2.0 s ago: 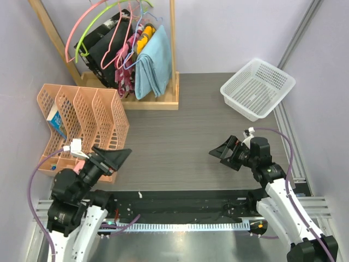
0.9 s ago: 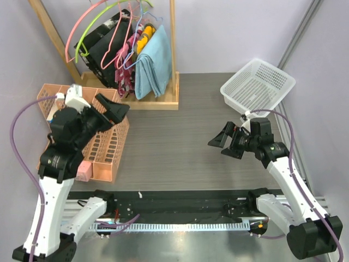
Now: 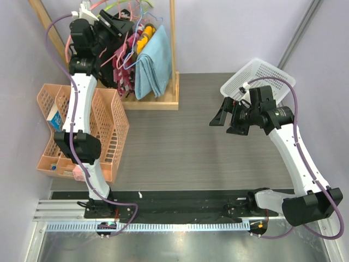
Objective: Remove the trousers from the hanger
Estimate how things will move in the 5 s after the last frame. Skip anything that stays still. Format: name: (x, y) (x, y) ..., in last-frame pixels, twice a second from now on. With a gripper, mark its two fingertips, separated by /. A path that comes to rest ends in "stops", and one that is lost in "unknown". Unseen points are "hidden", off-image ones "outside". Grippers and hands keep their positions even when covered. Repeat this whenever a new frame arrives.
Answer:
robot's left gripper: (127, 30)/(132, 23) (118, 20)/(125, 14) (127, 9)/(134, 5) (131, 24)/(138, 18) (128, 20)/(137, 13) (130, 17)/(136, 9) (134, 25)/(143, 18) (133, 29)/(142, 24) (139, 32)/(144, 29) (148, 28)/(148, 28) (146, 24)/(146, 24)
robot's right gripper: (211, 124)/(227, 131) (213, 122)/(230, 128) (213, 122)/(230, 129) (214, 123)/(231, 129) (214, 123)/(231, 129) (215, 123)/(232, 129) (216, 124)/(233, 130) (216, 124)/(233, 130) (217, 124)/(234, 130) (218, 123)/(236, 129) (218, 121)/(236, 127)

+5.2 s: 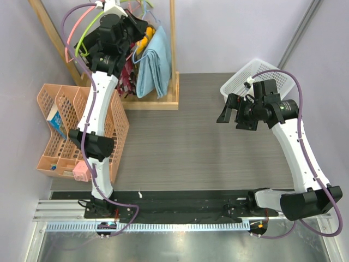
light blue folded trousers: (154, 64) (153, 62) (147, 59) (130, 70) (120, 102) (130, 129) (129, 133) (133, 136) (138, 130) (142, 125) (145, 142)
light blue wire hanger: (146, 34) (142, 31) (132, 30) (113, 44) (106, 75) (119, 101) (120, 109) (121, 111) (124, 110) (130, 106) (133, 108)
robot's left gripper: (145, 22)/(145, 22) (140, 16)/(140, 16) (134, 10)/(134, 10) (109, 19)/(109, 19) (107, 60)/(107, 60) (121, 92)/(121, 92) (124, 99)/(124, 99) (127, 100)/(127, 100) (128, 99)/(128, 99) (136, 101)/(137, 98) (141, 102)/(141, 99)
robot's right gripper: (218, 121)/(236, 127) (218, 121)/(236, 126) (218, 121)/(235, 127) (209, 126)/(227, 128) (173, 151)/(192, 140) (153, 86)/(170, 91) (130, 94)/(140, 98) (123, 96)/(132, 99) (122, 92)/(122, 92) (127, 95)/(127, 95) (129, 95)/(129, 95)

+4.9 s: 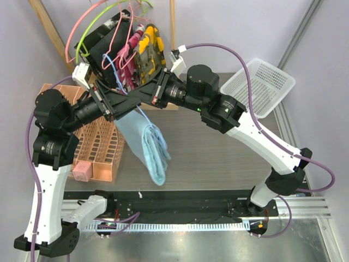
light blue folded trousers: (143, 140) (150, 147) (151, 151) (155, 149) (157, 147) (157, 147) (157, 147) (157, 144) (160, 139) stops
light blue wire hanger: (133, 108) (135, 109) (159, 129) (176, 134) (180, 133) (180, 133) (180, 132) (179, 128) (177, 123) (175, 122) (174, 125)
robot's left gripper: (140, 102)/(140, 99) (142, 103)/(142, 102) (141, 98)/(141, 98) (150, 117)/(151, 117) (175, 129)/(179, 128) (170, 125)/(174, 124) (169, 120)/(172, 119) (168, 119)/(171, 118) (172, 113)/(177, 110) (163, 116)/(167, 111) (162, 116)/(168, 110)
robot's right gripper: (128, 96)/(129, 96) (130, 97)/(130, 97) (125, 97)/(125, 97) (185, 108)/(185, 108) (203, 137)/(208, 140) (191, 120)/(196, 124) (182, 124)/(186, 127) (185, 123)/(185, 123) (186, 106)/(186, 106) (173, 111)/(173, 111) (170, 116)/(170, 116)

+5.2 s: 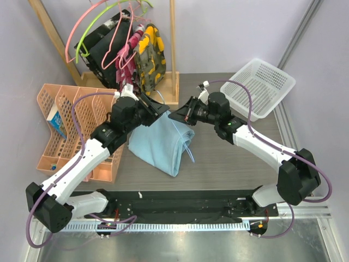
light blue folded trousers: (161, 140) (161, 141) (161, 142) (160, 142) (161, 142) (161, 143) (161, 143) (164, 136) (166, 123) (162, 111) (161, 113)
light blue wire hanger: (174, 126) (174, 126) (172, 124) (170, 122) (167, 122) (165, 122) (164, 121) (163, 117) (160, 109) (156, 99) (155, 99)
robot's left gripper: (162, 112)/(167, 107) (163, 114)/(168, 109) (170, 108)/(172, 106) (170, 107)/(171, 106) (165, 106)/(166, 105) (166, 106)/(167, 103) (168, 110)/(169, 108) (170, 108)/(170, 108) (166, 97)/(166, 97) (163, 80)/(163, 80) (162, 82)/(162, 82)
robot's right gripper: (169, 116)/(169, 116) (169, 116)/(169, 116) (170, 114)/(170, 114) (168, 120)/(171, 122) (163, 134)/(166, 135) (162, 136)/(162, 136) (162, 135)/(162, 135) (161, 136)/(163, 137) (178, 124)/(190, 122) (165, 153)/(181, 141) (168, 140)/(183, 129)

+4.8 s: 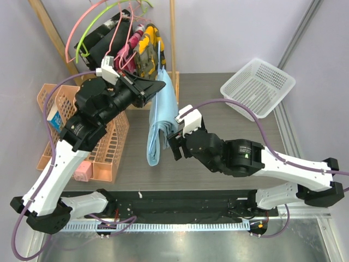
light blue folded trousers: (162, 114) (158, 113) (157, 113) (155, 113) (154, 112) (155, 108) (156, 113) (161, 116) (163, 114) (169, 108) (168, 97)
light blue wire hanger: (156, 100) (152, 97) (150, 96) (147, 97) (145, 96) (145, 95) (144, 101) (144, 108) (145, 110) (148, 111) (150, 110)
robot's left gripper: (163, 82)/(163, 82) (157, 80)/(157, 80) (157, 80)/(157, 80) (153, 80)/(153, 80) (152, 80)/(152, 80) (151, 79)/(151, 79) (149, 84)/(149, 84) (147, 95)/(147, 95) (141, 100)/(141, 100) (141, 105)/(141, 105) (139, 114)/(139, 114)
robot's right gripper: (170, 142)/(187, 131) (163, 135)/(178, 124) (155, 135)/(171, 123) (156, 130)/(171, 118) (155, 124)/(171, 112) (157, 115)/(164, 110) (161, 116)/(165, 114) (166, 105)/(169, 103) (166, 101)/(170, 99) (166, 92)/(170, 89) (167, 78)/(171, 75)

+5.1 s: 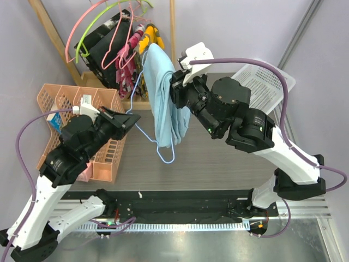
light blue folded trousers: (167, 96) (165, 97) (182, 89) (202, 103) (220, 96) (254, 80) (264, 76) (259, 78) (240, 86) (239, 85) (237, 84)
light blue wire hanger: (150, 110) (146, 121) (143, 126) (142, 129) (141, 131) (144, 132) (151, 131) (152, 132) (152, 131) (153, 129) (154, 126)
robot's left gripper: (140, 116)/(140, 116) (138, 125)/(138, 125) (130, 127)/(130, 127) (133, 125)/(133, 125) (130, 127)/(130, 127) (137, 128)/(137, 128) (145, 125)/(145, 125) (146, 124)/(146, 124) (145, 123)/(145, 123) (148, 120)/(148, 120) (147, 119)/(147, 119)
robot's right gripper: (166, 76)/(171, 74) (166, 66)/(170, 64) (192, 54)/(196, 53) (217, 67)/(222, 66) (235, 64)/(239, 64) (279, 51)/(282, 52) (281, 56)/(284, 57) (264, 57)/(266, 57) (240, 66)/(244, 67) (244, 71)/(256, 73) (220, 89)/(235, 91)

